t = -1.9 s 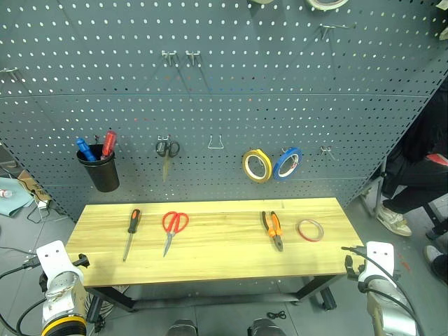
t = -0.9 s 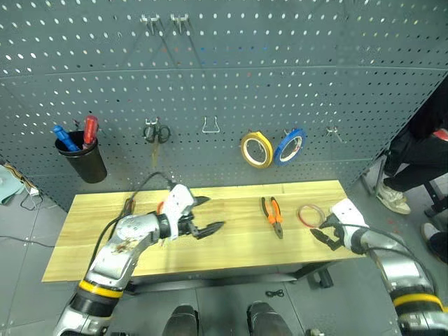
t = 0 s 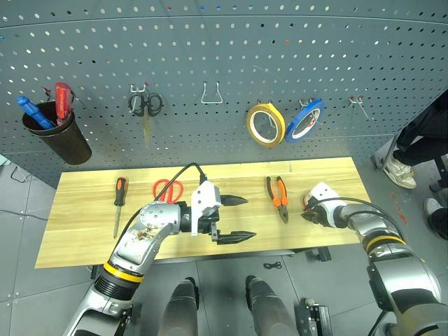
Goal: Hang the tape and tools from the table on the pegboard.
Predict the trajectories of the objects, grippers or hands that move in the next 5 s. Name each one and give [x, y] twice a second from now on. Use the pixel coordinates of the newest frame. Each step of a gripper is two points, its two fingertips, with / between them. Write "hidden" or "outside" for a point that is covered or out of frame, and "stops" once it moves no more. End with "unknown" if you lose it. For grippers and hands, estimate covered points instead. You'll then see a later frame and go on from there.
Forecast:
red tape roll: [316, 200] [346, 202] [376, 132] [357, 117] [346, 113] [352, 115] [363, 116] [367, 113] [374, 115] stops
orange-handled pliers: [279, 199] [283, 199] [275, 195] [276, 195] [275, 195] [279, 196] [282, 198] [279, 200] [241, 95] [229, 31] [226, 31]
red-handled scissors: [167, 200] [169, 198] [163, 198] [163, 198] [163, 198] [167, 196] [170, 194] [169, 193] [172, 191] stops
black and orange screwdriver: [119, 205] [122, 203] [114, 207] [115, 207] [115, 206] [119, 202] [122, 198] [121, 198] [123, 194] [125, 192] [127, 190]
black-handled scissors: [146, 114] [150, 111] [136, 114] [138, 113] [139, 112] [145, 109] [150, 105] [149, 104] [155, 100] [156, 98] [159, 97]
left gripper: [249, 202]/[257, 234] [262, 187]/[271, 220] [290, 140]/[305, 172] [284, 129]/[301, 159] [243, 161]/[258, 188] [203, 196]/[217, 220] [194, 199]/[209, 224] [193, 192]/[208, 216] [175, 154]/[192, 167] [151, 104]/[167, 109] [144, 70]/[153, 73]
right gripper: [305, 209]/[301, 215] [339, 212]/[335, 218] [363, 147]/[354, 153] [356, 134]/[338, 146] [321, 170]/[305, 178] [289, 188]/[277, 198] [278, 181]/[269, 195] [271, 182]/[267, 198] [246, 77]/[226, 102] [238, 10]/[206, 24] [235, 3]/[203, 20]

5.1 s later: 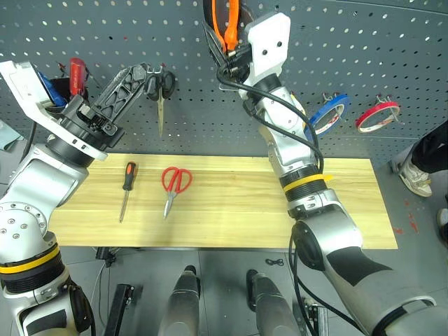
red tape roll: [377, 117] [376, 117] [375, 116] [371, 114] [365, 112] [367, 111] stops
orange-handled pliers: [225, 34] [228, 48] [230, 63] [227, 66] [221, 66] [221, 66] [221, 66] [223, 66] stops
red-handled scissors: [174, 189] [174, 189] [174, 189] [172, 188] [169, 190] [169, 186] [173, 167] [148, 111] [143, 111] [155, 123] [157, 108]
black-handled scissors: [160, 97] [160, 96] [160, 95] [156, 93] [151, 94] [150, 96] [150, 96] [153, 96] stops
left gripper: [143, 64]/[151, 67] [150, 110]/[165, 115] [156, 155]/[179, 163] [155, 189]/[178, 195] [158, 199]/[176, 203] [163, 199]/[168, 200] [163, 183]/[170, 183] [139, 136]/[148, 139] [136, 136]/[145, 139] [148, 144]/[155, 146] [118, 171]/[138, 176]
right gripper: [234, 3]/[203, 22] [245, 47]/[217, 70] [256, 91]/[232, 118] [236, 163]/[226, 195] [228, 165]/[219, 198] [230, 159]/[219, 193] [248, 129]/[228, 162] [237, 90]/[221, 131] [241, 76]/[222, 115] [241, 74]/[222, 113] [217, 122]/[202, 158]

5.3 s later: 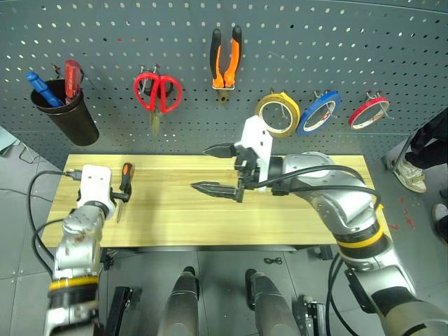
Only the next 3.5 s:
red tape roll: [369, 113] [372, 105] [374, 102] [379, 104] [392, 111] [402, 116] [404, 116] [406, 118]
orange-handled pliers: [225, 66] [221, 55] [221, 51] [227, 50] [243, 52] [250, 55] [253, 55] [260, 55]
red-handled scissors: [158, 99] [148, 91] [147, 88] [152, 87] [166, 85] [175, 84] [177, 83] [181, 83]
black and orange screwdriver: [125, 190] [119, 188] [120, 194] [116, 155] [67, 65] [29, 10] [50, 24] [68, 43]
black-handled scissors: [155, 96] [149, 87] [147, 84] [151, 83] [164, 81] [174, 80] [176, 80] [179, 80]
left gripper: [100, 187]/[127, 194] [105, 182]/[128, 183] [114, 189]/[126, 190] [112, 151]/[121, 153] [58, 52]/[70, 54] [14, 0]/[27, 0] [37, 3]/[48, 7] [42, 15]/[80, 10]
right gripper: [202, 151]/[190, 185] [196, 142]/[182, 175] [208, 139]/[194, 171] [211, 108]/[195, 142] [203, 58]/[183, 91] [197, 0]/[167, 7] [207, 0]/[181, 11] [237, 32]/[211, 57]

